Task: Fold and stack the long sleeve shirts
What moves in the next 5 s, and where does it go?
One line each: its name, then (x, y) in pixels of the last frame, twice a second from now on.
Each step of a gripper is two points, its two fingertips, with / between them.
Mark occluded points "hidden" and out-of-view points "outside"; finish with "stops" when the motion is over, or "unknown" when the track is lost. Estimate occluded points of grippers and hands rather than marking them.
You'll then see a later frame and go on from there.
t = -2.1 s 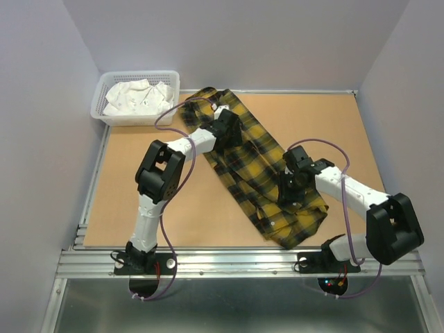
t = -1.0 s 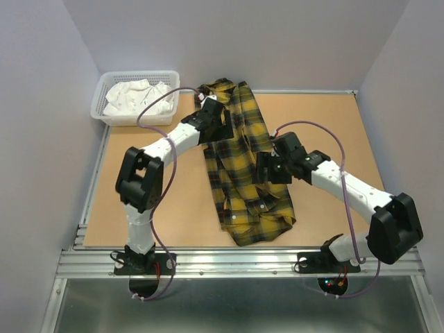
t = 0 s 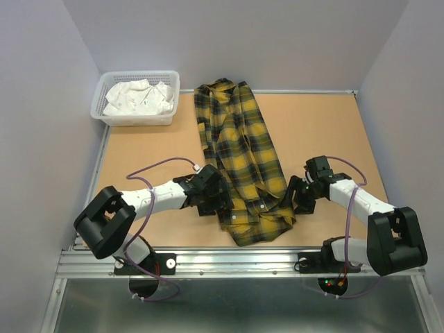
yellow and black plaid shirt: (243, 164) (243, 164) (243, 164) (243, 164) (243, 164) (243, 164) (243, 163) (243, 163) (238, 147) (235, 135) (233, 133)
robot's left gripper: (214, 213)/(233, 206) (215, 221)/(230, 216) (221, 224)/(221, 224) (219, 224)/(219, 224) (218, 224)/(222, 224) (217, 229)/(232, 226) (227, 233)/(234, 231) (229, 228)/(229, 228) (221, 190)/(221, 190) (209, 160)/(209, 160) (206, 153)/(206, 153)
robot's right gripper: (278, 204)/(292, 211) (279, 209)/(284, 212) (282, 211)/(282, 211) (282, 209)/(282, 209) (282, 207)/(282, 207) (282, 209)/(282, 209) (282, 209)/(282, 209) (282, 208)/(282, 208) (276, 172)/(276, 172) (267, 140)/(267, 140) (260, 133)/(260, 133)

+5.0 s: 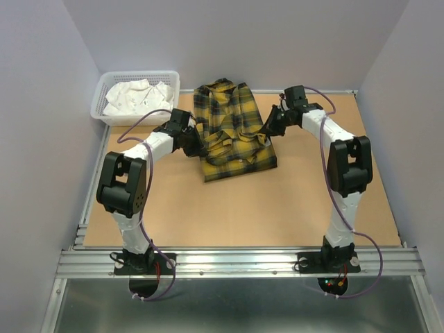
robot's left gripper: (206, 153)/(206, 153) (194, 154)/(208, 147) (184, 127)/(204, 119) (172, 161)/(194, 157) (170, 161)/(192, 158) (173, 162)/(195, 159) (183, 159)/(204, 155) (209, 148)/(228, 147) (214, 154)/(233, 153) (211, 139)/(232, 138) (212, 164)/(227, 164)
robot's right gripper: (260, 133)/(260, 133) (256, 132)/(263, 136) (262, 114)/(273, 116) (256, 157)/(259, 157) (250, 153)/(253, 153) (235, 125)/(242, 125) (239, 111)/(254, 111) (258, 132)/(269, 134) (272, 157)/(276, 158) (260, 136)/(273, 141) (231, 139)/(239, 144)

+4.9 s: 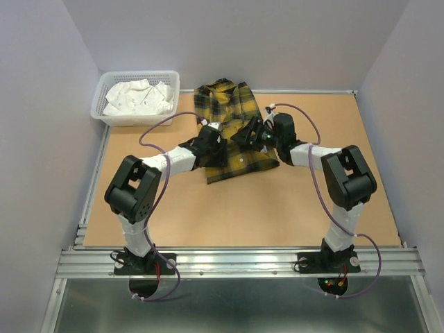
robot's right gripper: (230, 137)/(239, 142) (258, 153)/(263, 160) (254, 127)/(260, 132) (236, 132)/(241, 136) (239, 121)/(245, 126) (243, 116)/(251, 122) (236, 130)/(246, 139) (233, 132)/(243, 143) (227, 115)/(235, 125) (228, 108)/(237, 116) (235, 118)/(245, 127)

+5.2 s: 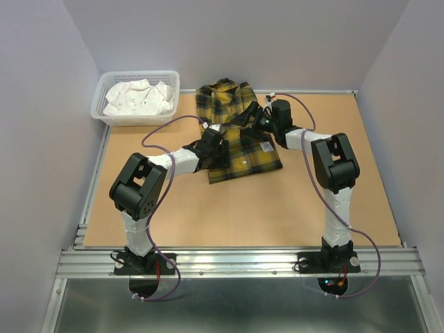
robot's left gripper: (214, 165)/(229, 164) (213, 164)/(228, 163) (212, 165)/(228, 164) (208, 167)/(225, 166) (225, 137)/(235, 136) (236, 141)/(243, 140) (219, 140)/(236, 138) (210, 175)/(219, 174) stops
robot's right gripper: (229, 122)/(239, 130) (220, 121)/(229, 131) (237, 119)/(245, 128) (257, 116)/(266, 126) (259, 126)/(264, 131) (259, 160)/(262, 163) (251, 147)/(256, 150) (218, 153)/(222, 155) (234, 163)/(238, 166) (250, 162)/(253, 164) (267, 163)/(272, 166)

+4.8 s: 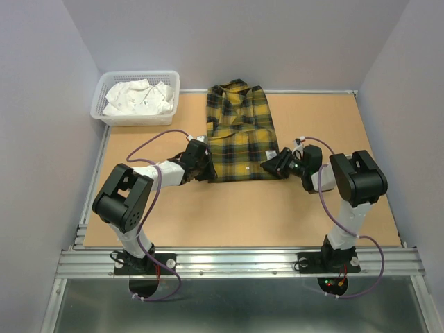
yellow and black plaid shirt: (241, 133) (246, 138) (250, 148) (250, 148) (246, 150) (234, 156) (224, 160) stops
robot's left gripper: (211, 176)/(215, 175) (226, 185)/(231, 184) (254, 182)/(269, 184) (209, 134)/(224, 132) (204, 143)/(218, 139) (188, 180)/(200, 173) (186, 171)/(200, 164) (188, 172)/(203, 166) (191, 170)/(208, 166) (185, 167)/(208, 164) (205, 162)/(228, 167)
robot's right gripper: (262, 164)/(265, 167) (276, 158)/(286, 164) (287, 155)/(300, 161) (259, 158)/(268, 158) (246, 173)/(255, 172) (250, 178)/(261, 175) (246, 163)/(251, 162) (234, 186)/(237, 185) (234, 174)/(237, 173) (238, 185)/(241, 185) (245, 164)/(262, 163)

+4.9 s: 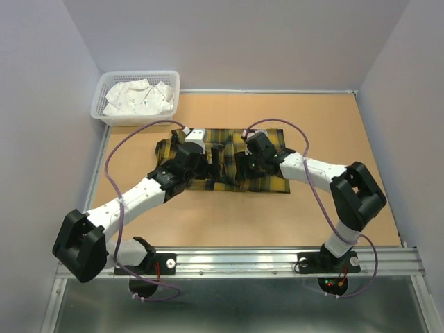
yellow and black plaid shirt: (224, 160) (224, 160) (224, 160) (224, 160) (220, 158) (217, 156) (215, 155) (215, 157) (215, 160) (231, 163) (252, 159)
robot's left gripper: (196, 165)/(219, 167) (252, 161)/(270, 178) (270, 180)/(278, 197) (272, 181)/(276, 190) (269, 184)/(269, 184) (266, 179)/(266, 179) (263, 181)/(263, 181) (263, 181)/(263, 181) (254, 174)/(266, 182) (189, 151)/(210, 149) (172, 177)/(190, 170)
robot's right gripper: (237, 177)/(250, 174) (302, 144)/(319, 157) (303, 151)/(319, 166) (302, 153)/(317, 168) (298, 150)/(311, 165) (280, 151)/(290, 166) (261, 151)/(268, 163) (258, 154)/(261, 161) (259, 161)/(259, 161) (269, 156)/(271, 156) (294, 141)/(296, 140)

